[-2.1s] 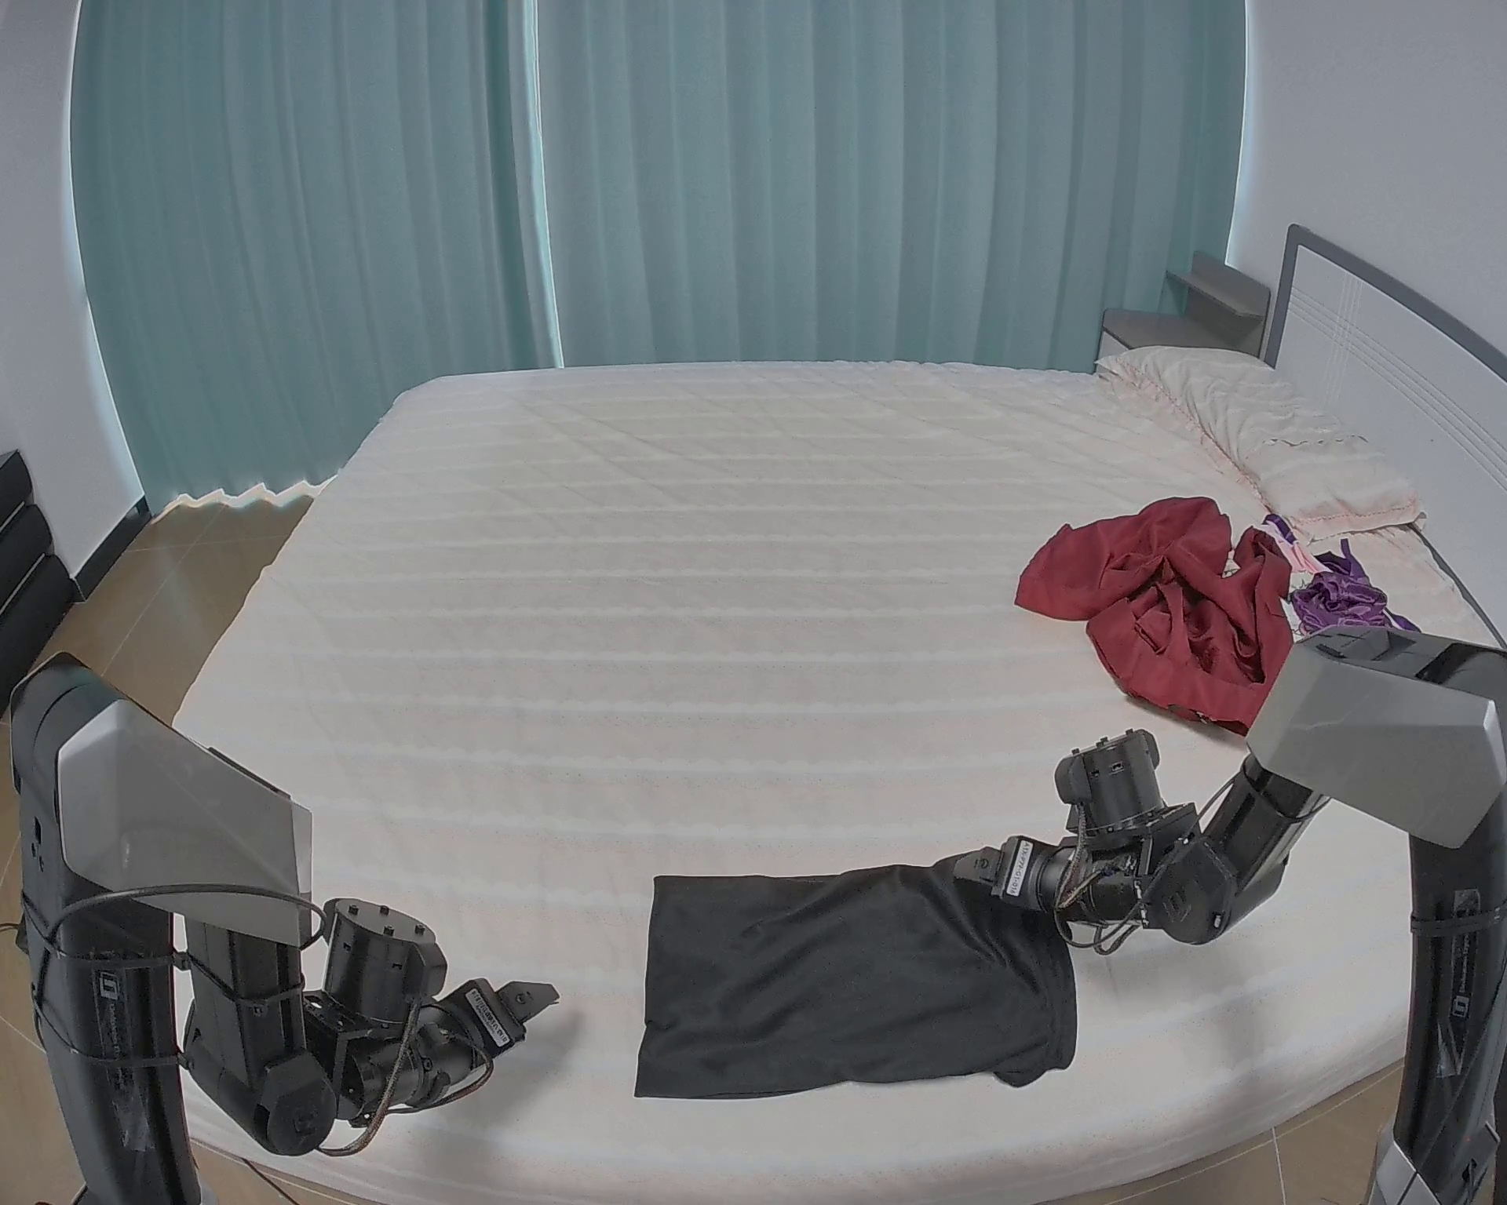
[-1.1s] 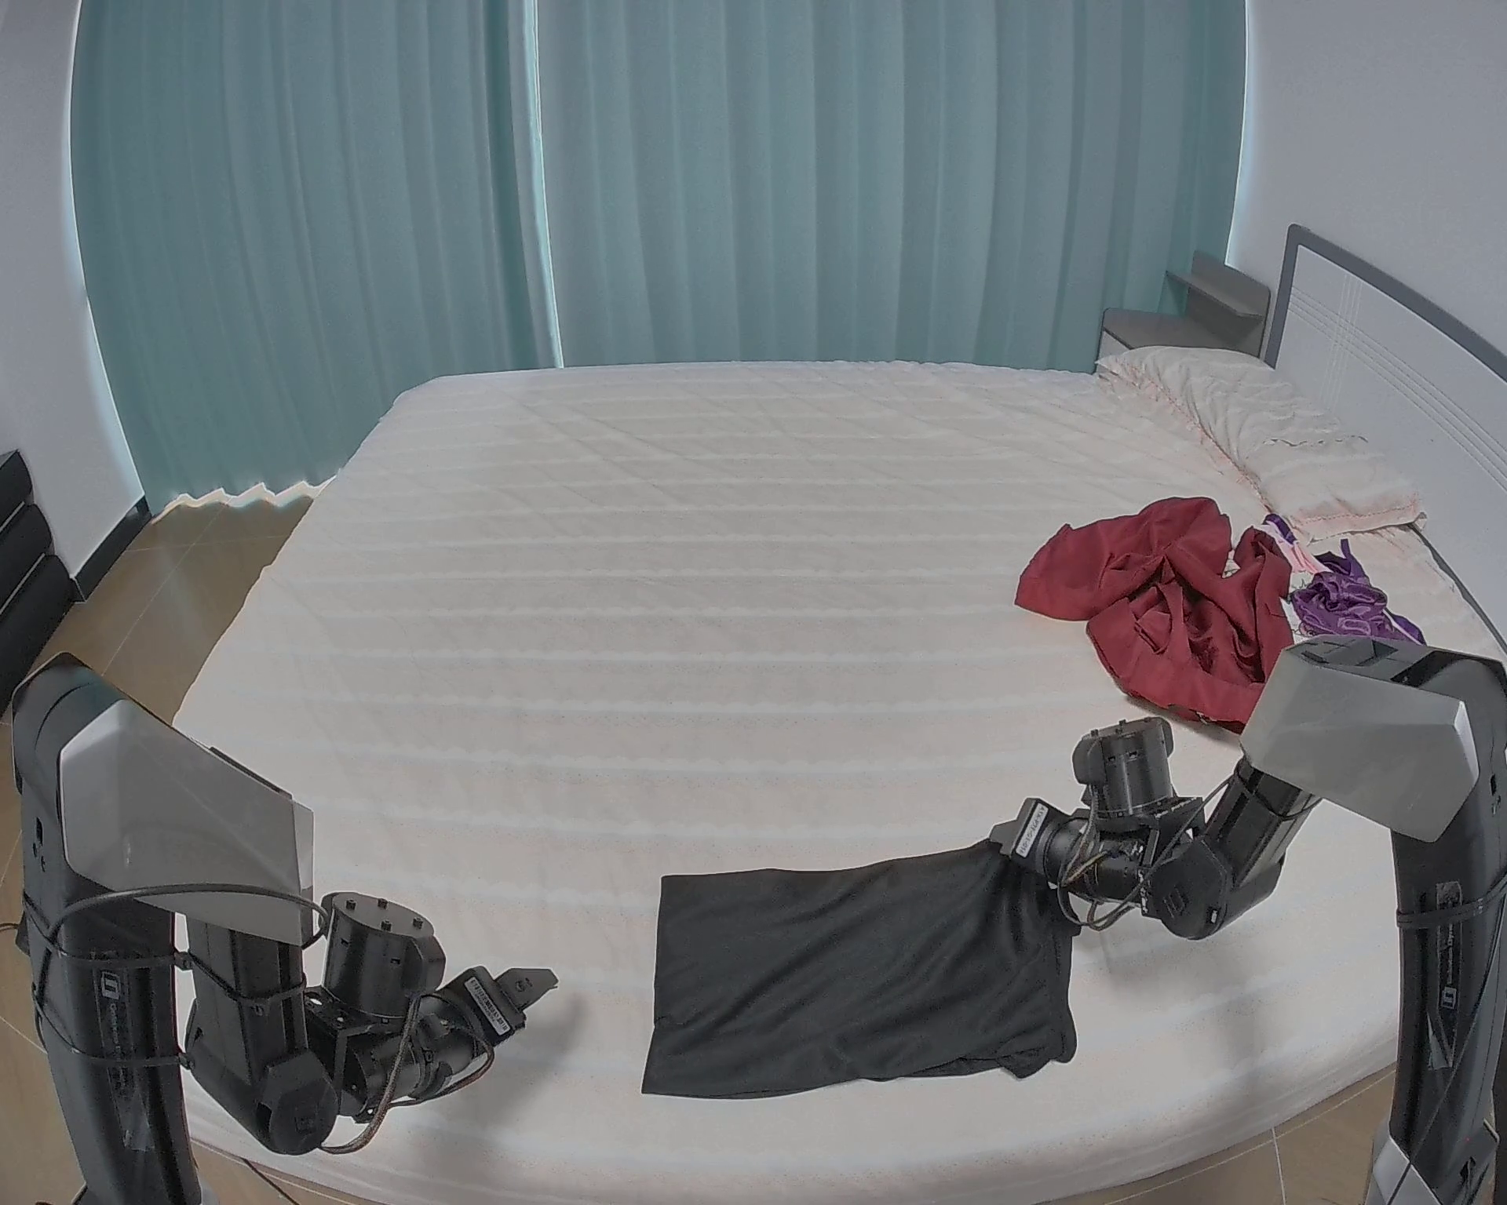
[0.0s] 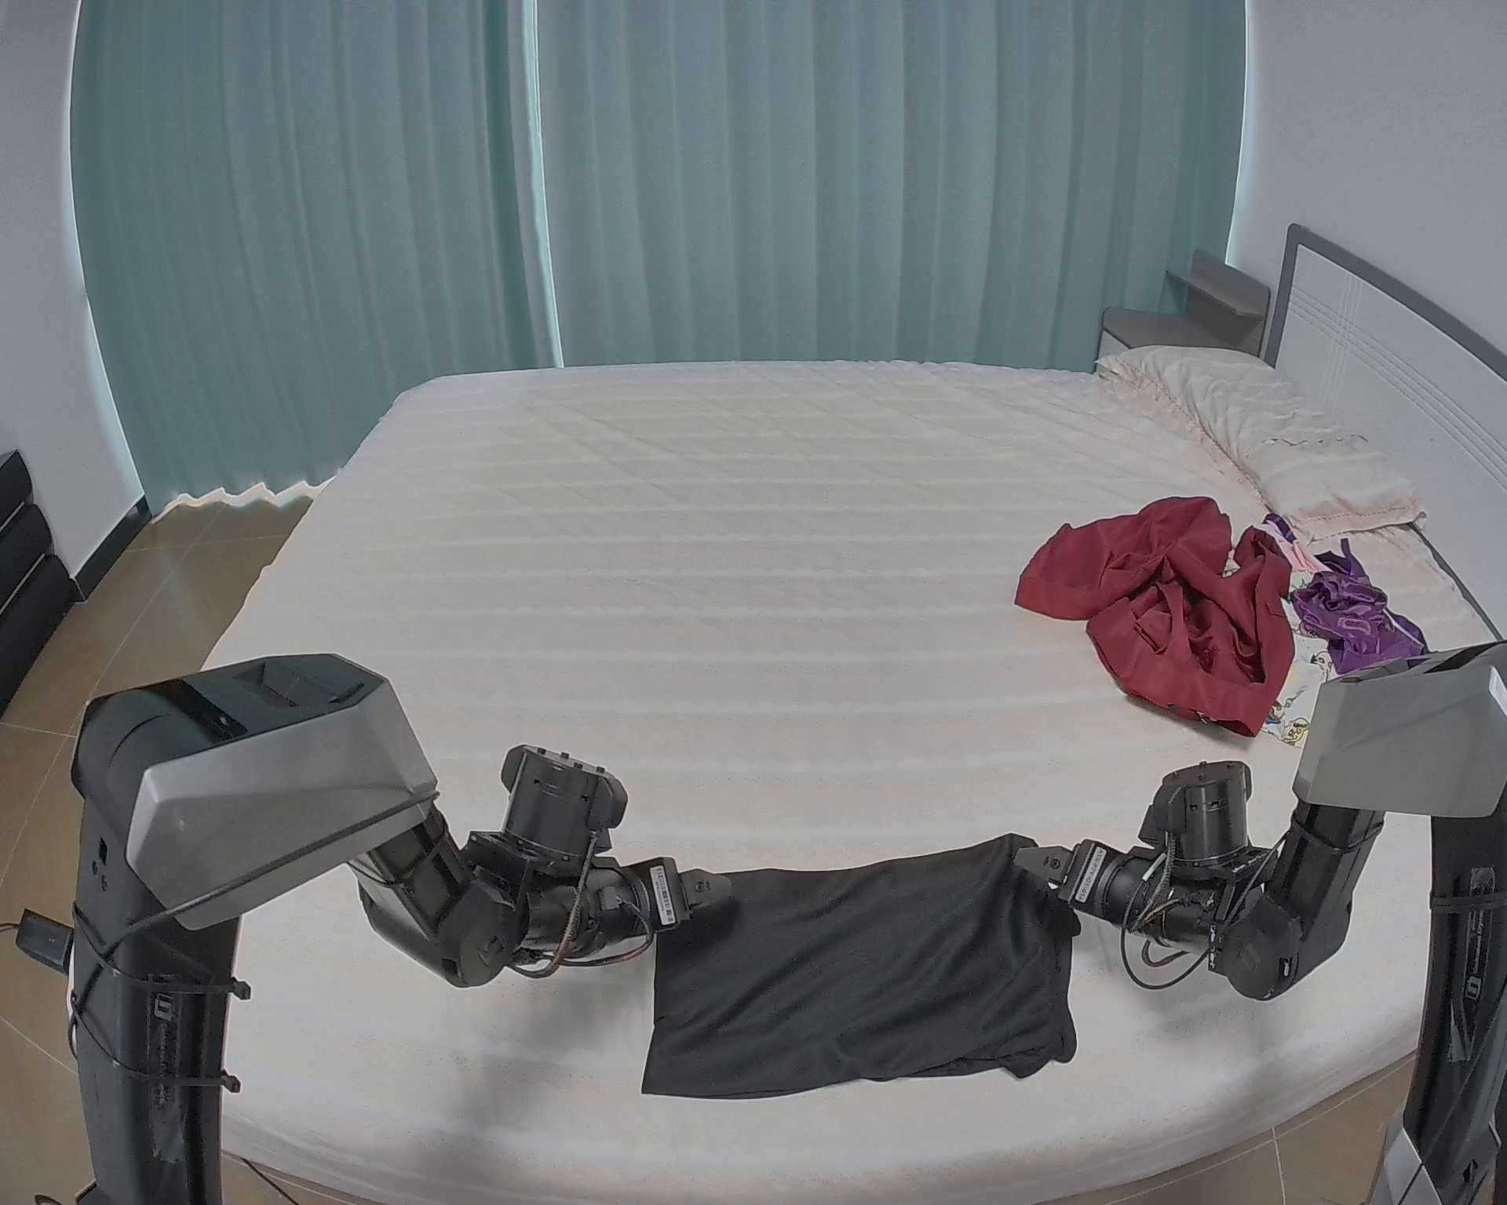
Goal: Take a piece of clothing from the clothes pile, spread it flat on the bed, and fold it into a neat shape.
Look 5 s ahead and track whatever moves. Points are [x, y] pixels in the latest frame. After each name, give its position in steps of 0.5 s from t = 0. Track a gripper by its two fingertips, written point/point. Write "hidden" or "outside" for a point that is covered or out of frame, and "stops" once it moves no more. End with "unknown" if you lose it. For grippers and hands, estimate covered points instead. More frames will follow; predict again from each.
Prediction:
black folded garment: [862, 970] [862, 970] [862, 970] [841, 970] [838, 970] [838, 970] [834, 971] stops
robot's left gripper: [623, 909]/[721, 885] [638, 912]/[737, 895] [664, 908]/[670, 907] [631, 901]/[637, 900] [571, 932]/[665, 911] [592, 954]/[692, 953] [604, 981]/[672, 987] [616, 1011]/[623, 1011] [619, 999]/[626, 999] stops
robot's right gripper: [1023, 854]/[1099, 887] [1022, 864]/[1099, 896] [1022, 868]/[1099, 900] [1022, 873]/[1099, 904] [1020, 879]/[1097, 909] [1017, 884]/[1094, 913] [1015, 888]/[1093, 916] [1005, 910]/[1085, 933] [976, 1011]/[1063, 998] [1021, 1045]/[1026, 1044] [1045, 1039]/[1050, 1037]

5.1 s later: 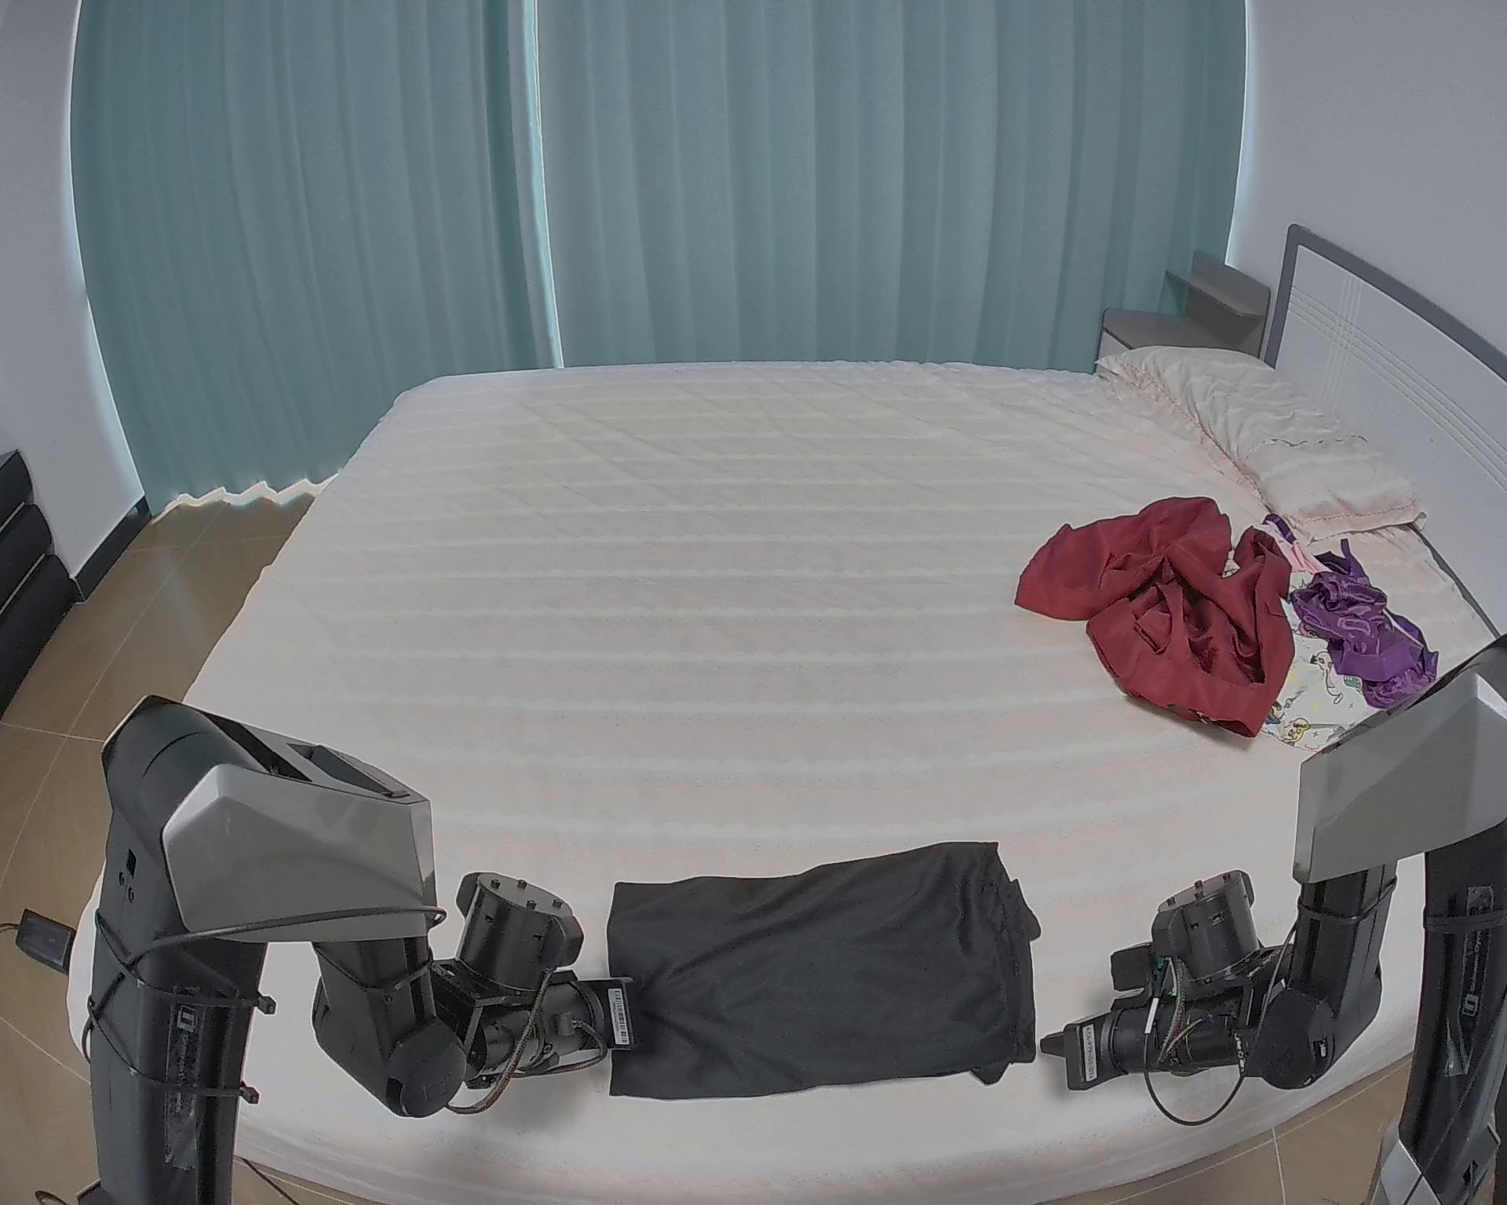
robot's left gripper: [621, 997]/[628, 996] [621, 997]/[628, 997] [621, 997]/[628, 997] [622, 997]/[628, 997] [621, 998]/[628, 997] [621, 998]/[628, 998] [621, 998]/[628, 998] [621, 999]/[628, 999] [621, 995]/[630, 995] [579, 989]/[678, 984] [588, 947]/[681, 933]
robot's right gripper: [1045, 1039]/[1049, 1038] [975, 1062]/[1059, 1033] [995, 1056]/[1022, 1046] [1029, 1050]/[1036, 1047] [993, 1010]/[1082, 980] [963, 862]/[1041, 870] [950, 842]/[1024, 863] [980, 847]/[984, 849] [980, 837]/[1010, 850] [987, 837]/[1059, 868] [976, 902]/[1055, 922]

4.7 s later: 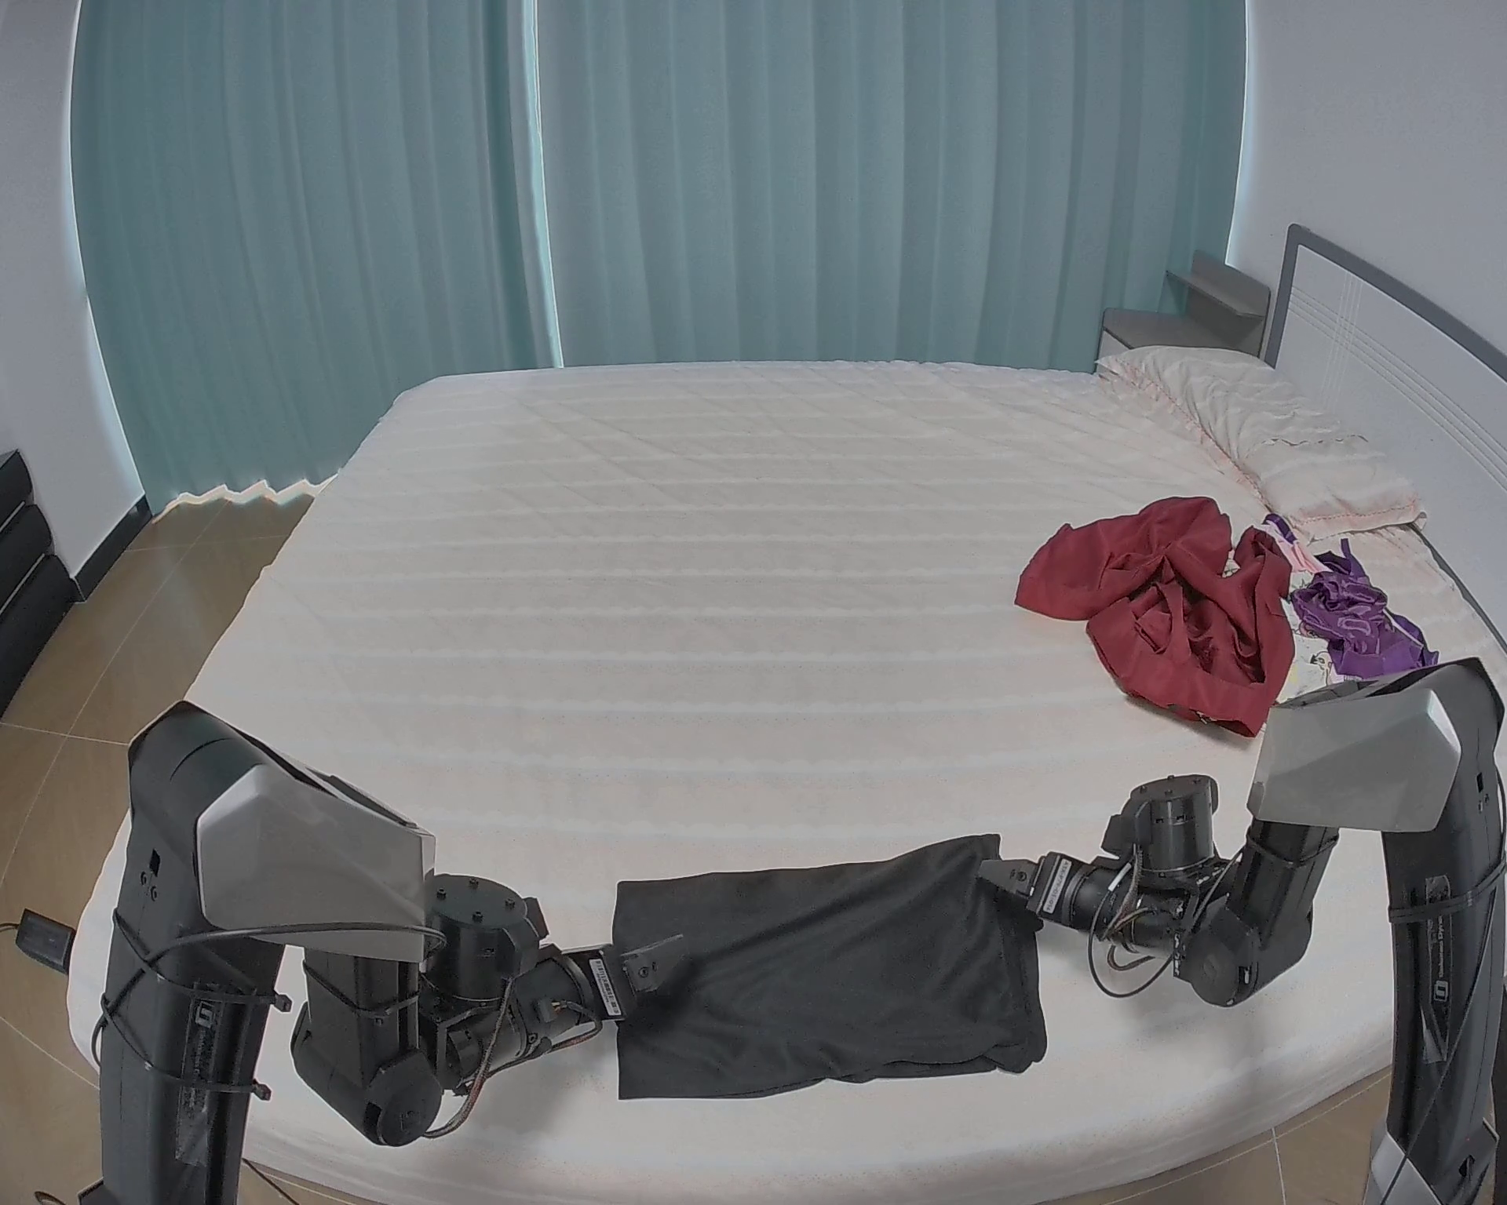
robot's left gripper: [583, 957]/[678, 943] [590, 951]/[684, 940] [608, 956]/[703, 945] [638, 958]/[736, 950] [684, 959]/[764, 956] [682, 951]/[695, 950] [617, 944]/[715, 935] [621, 918]/[725, 911] [613, 949]/[714, 955] [650, 960]/[747, 967] [655, 962]/[732, 970]
robot's right gripper: [987, 864]/[1061, 892] [965, 930]/[1047, 942] [921, 960]/[1006, 963] [881, 968]/[970, 965] [869, 966]/[952, 964] [907, 961]/[917, 961] stops

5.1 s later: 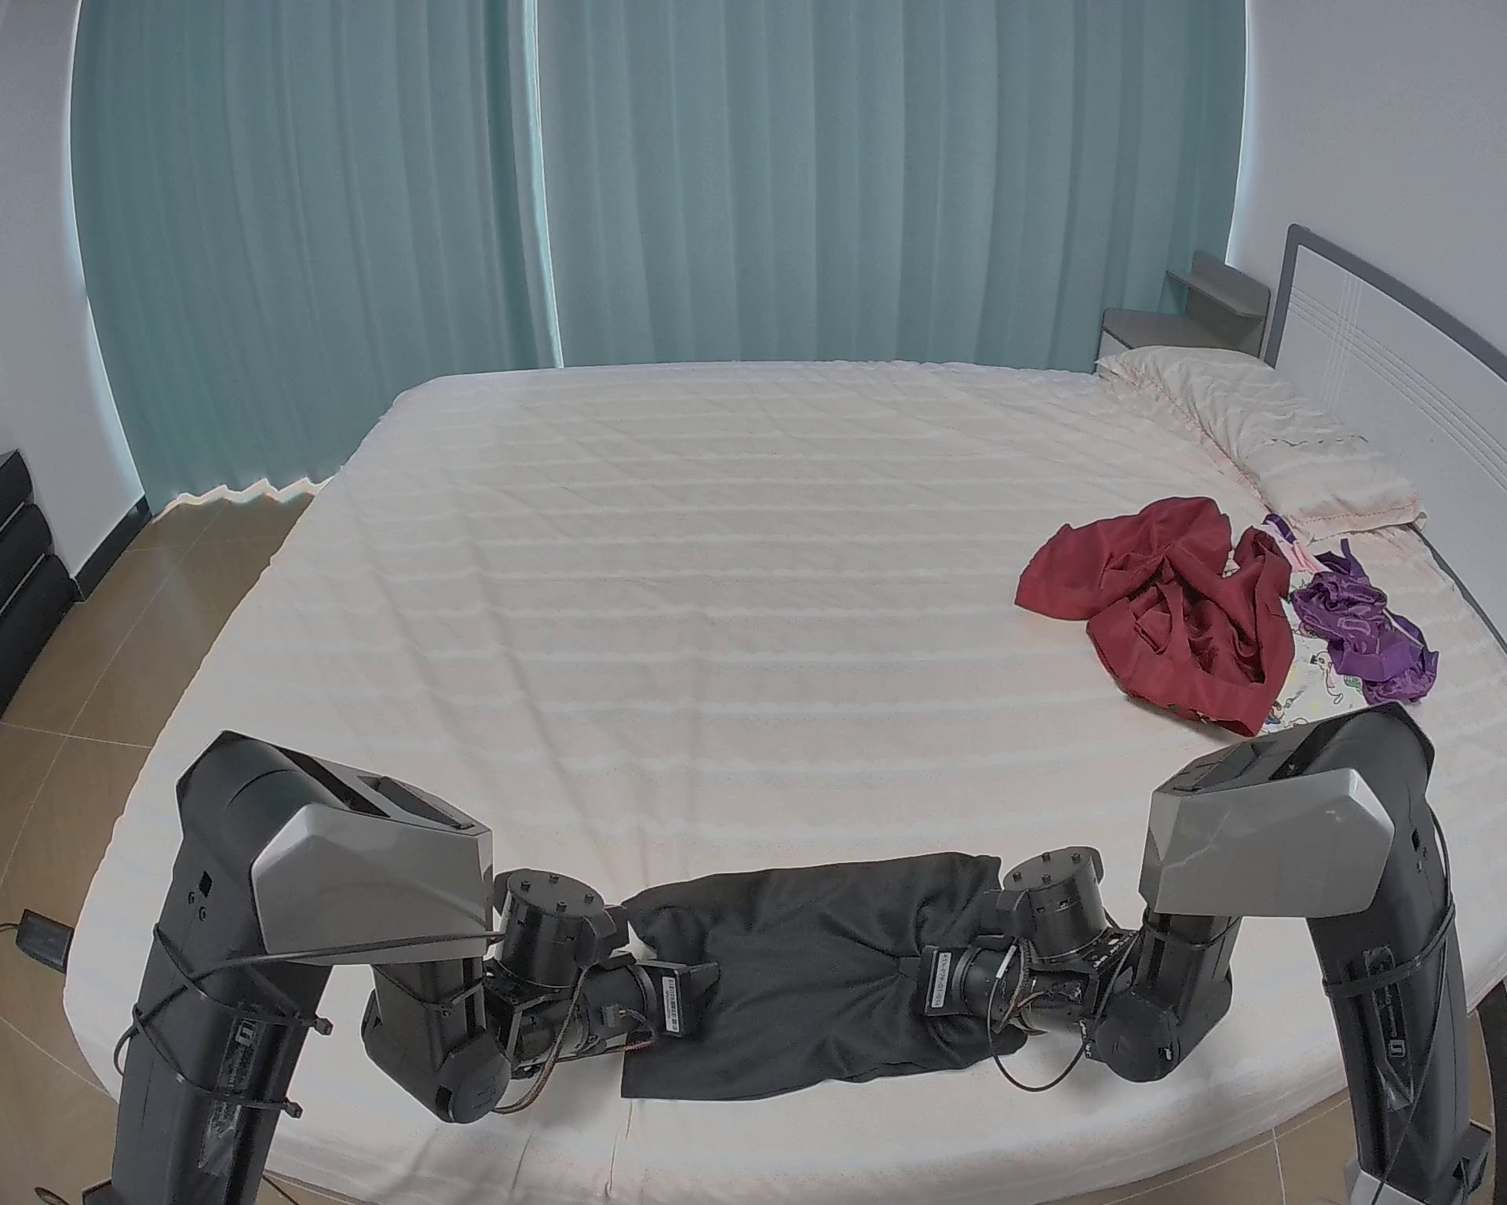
robot's left gripper: [674, 963]/[712, 967] [688, 956]/[697, 957] [689, 946]/[699, 946] [697, 947]/[708, 947] [705, 945]/[715, 945] [708, 944]/[718, 944] [708, 947]/[718, 947] [707, 949]/[717, 949] [635, 962]/[740, 960] [612, 949]/[713, 938] [648, 932]/[693, 925]
robot's right gripper: [908, 959]/[917, 959] [903, 943]/[912, 944] [911, 936]/[920, 937] [918, 929]/[927, 929] [923, 924]/[931, 924] [925, 917]/[934, 917] [929, 919]/[938, 919] [930, 920]/[939, 920] [899, 955]/[987, 948] [952, 872]/[1036, 878] [963, 855]/[1044, 867]

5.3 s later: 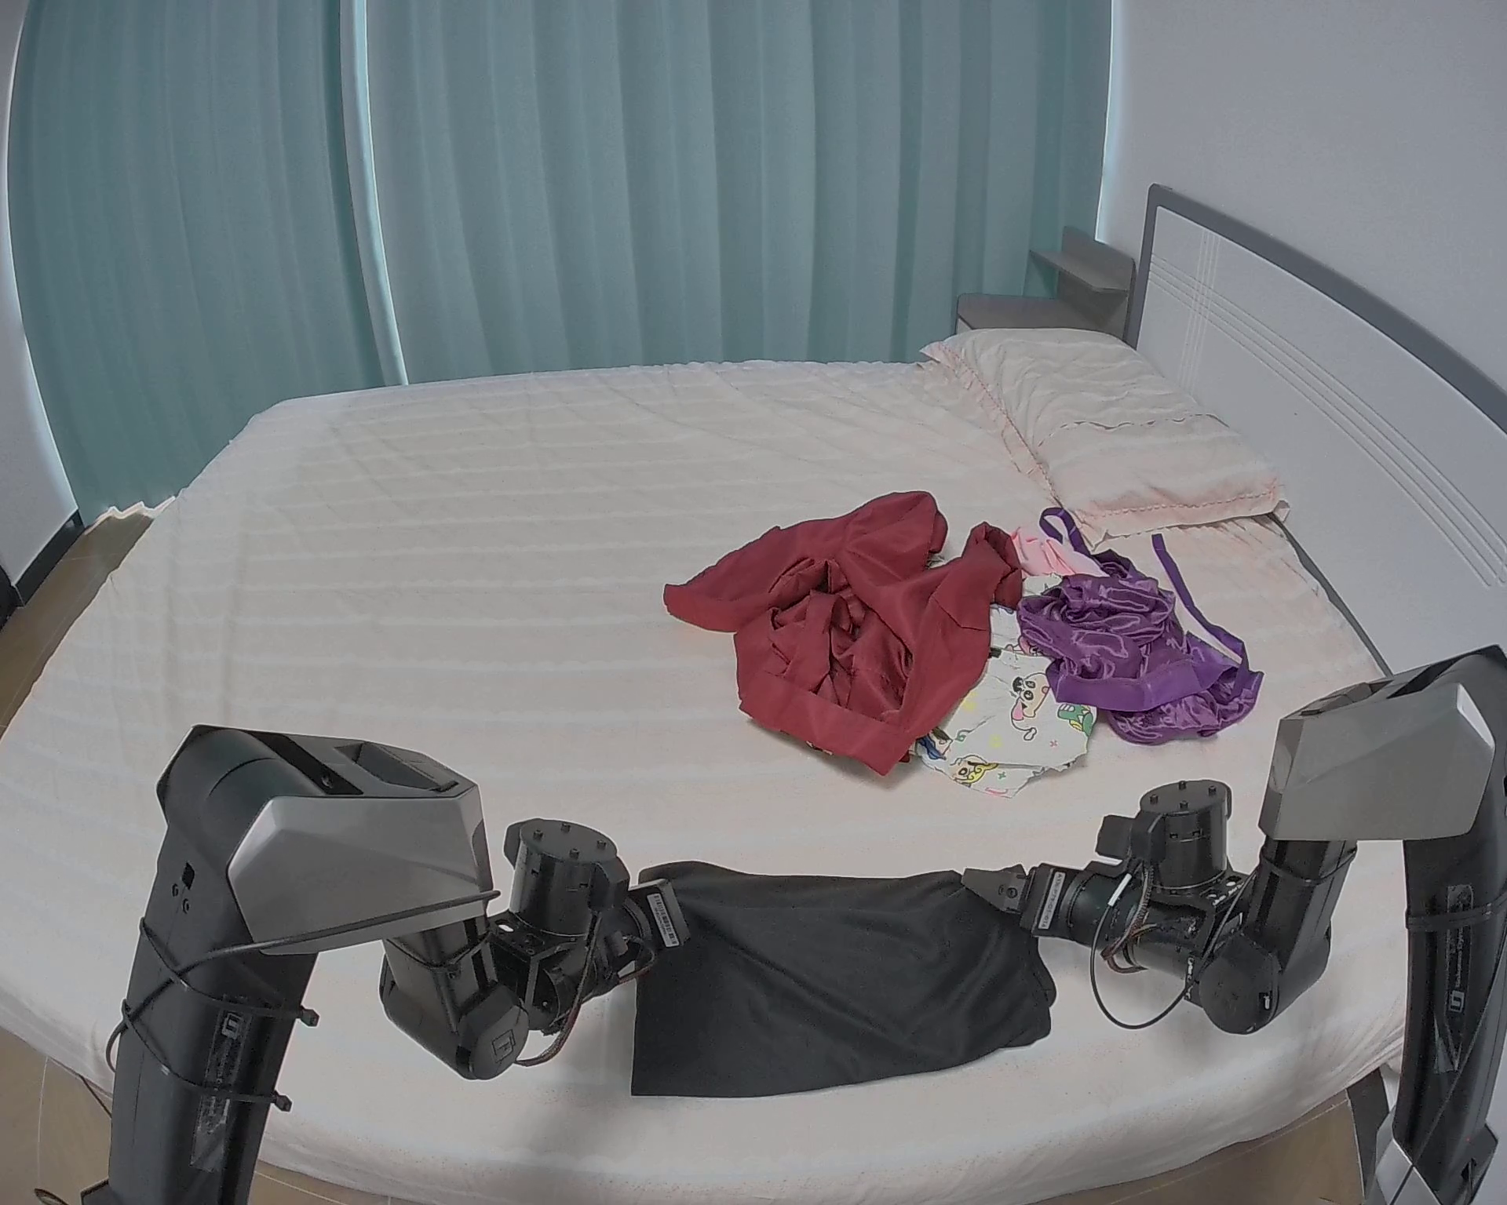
black folded garment: [836, 979] [834, 974] [834, 977] [831, 956] [831, 962] [833, 946] [832, 900] [831, 888] [836, 887] [838, 890] [835, 900]
robot's left gripper: [654, 891]/[661, 890] [650, 883]/[657, 881] [647, 894]/[654, 892] [641, 870]/[648, 868] [602, 883]/[685, 862] [591, 901]/[687, 879] [601, 929]/[696, 912] [590, 930]/[684, 917] [630, 939]/[725, 930] [677, 952]/[685, 951] [655, 984]/[661, 984]
robot's right gripper: [970, 871]/[1050, 884] [954, 850]/[1027, 877] [947, 873]/[967, 882] [980, 835]/[985, 838] [952, 835]/[1006, 861] [993, 857]/[1065, 879] [976, 895]/[1048, 900] [961, 912]/[1014, 914] [995, 934]/[1000, 934] [992, 936]/[998, 936] [1002, 946]/[1007, 946]

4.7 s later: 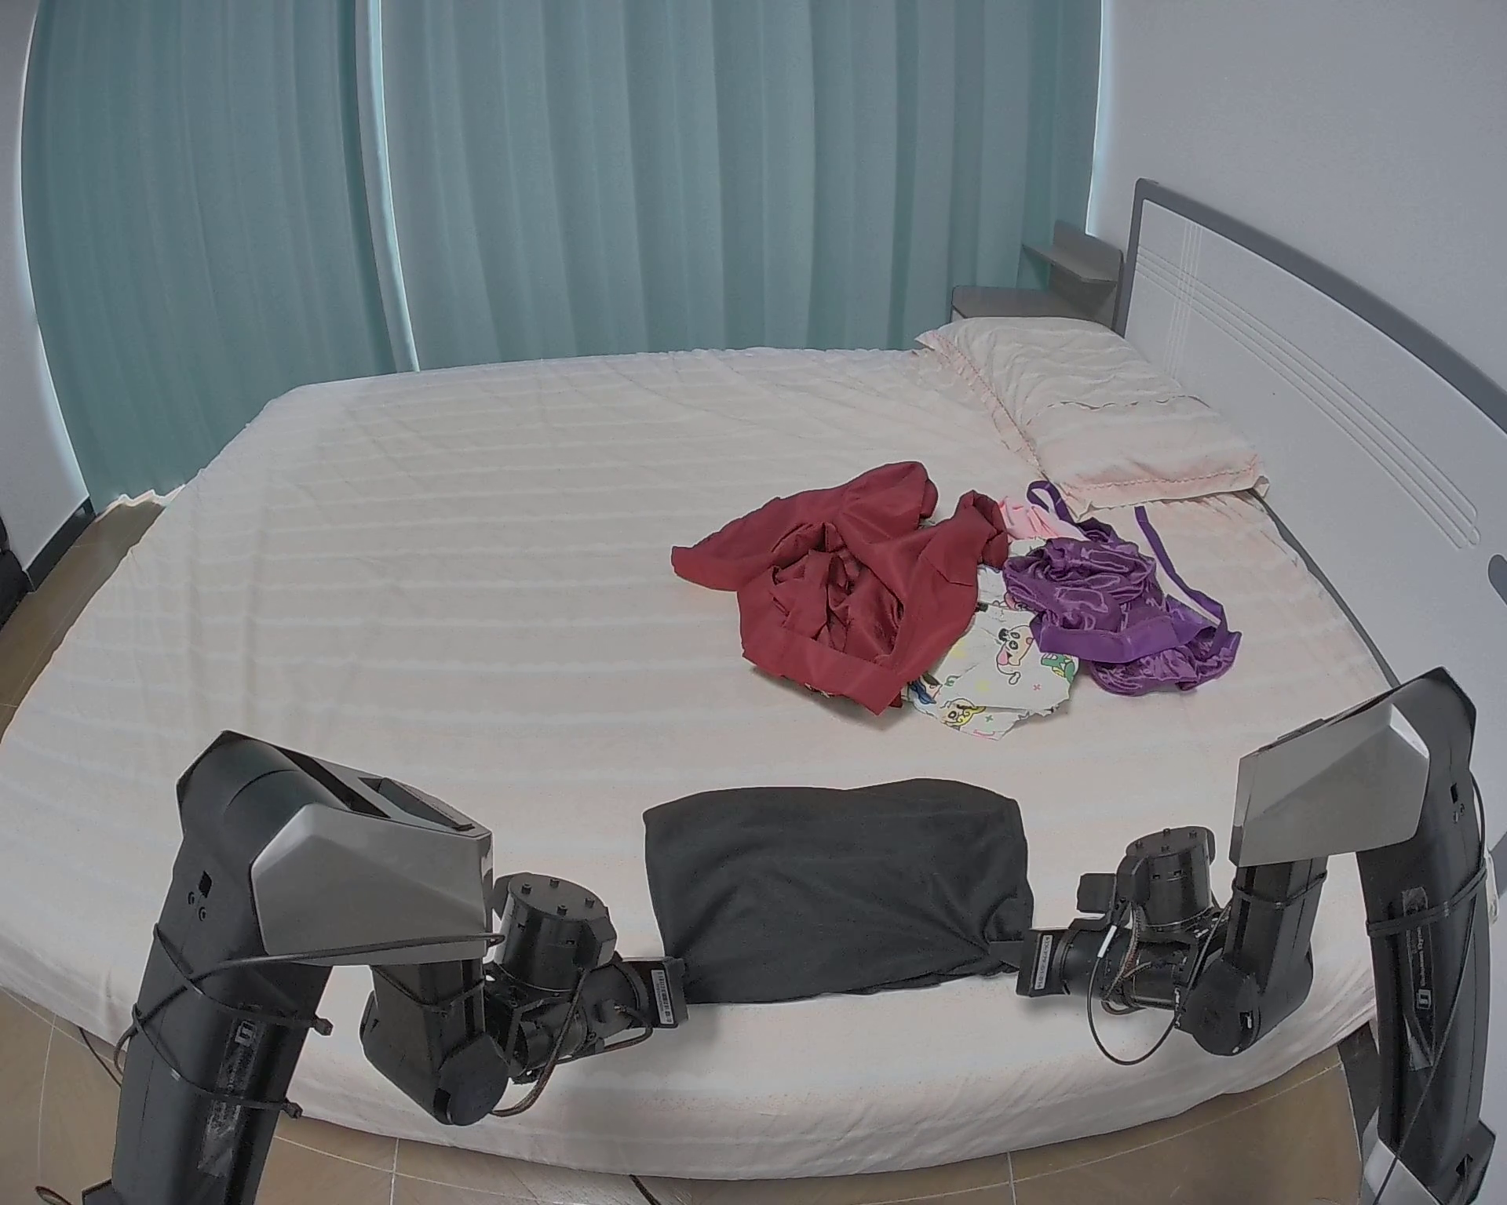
robot's left gripper: [671, 963]/[677, 963] [644, 987]/[650, 987] [608, 992]/[683, 990] [593, 947]/[692, 923] [557, 893]/[646, 855] [549, 890]/[637, 850] [524, 837]/[615, 794] [323, 744]/[425, 687] [147, 812]/[239, 763] [46, 948]/[130, 931] outside/[69, 978]
robot's right gripper: [995, 944]/[1000, 944] [1004, 958]/[1010, 957] [993, 977]/[1020, 973] [971, 882]/[1051, 889] [889, 827]/[967, 856] [874, 847]/[944, 881] [961, 775]/[1031, 808] [1193, 718]/[1257, 745] [1343, 854]/[1394, 856] [1414, 964]/[1457, 942] [1385, 1040]/[1460, 974]

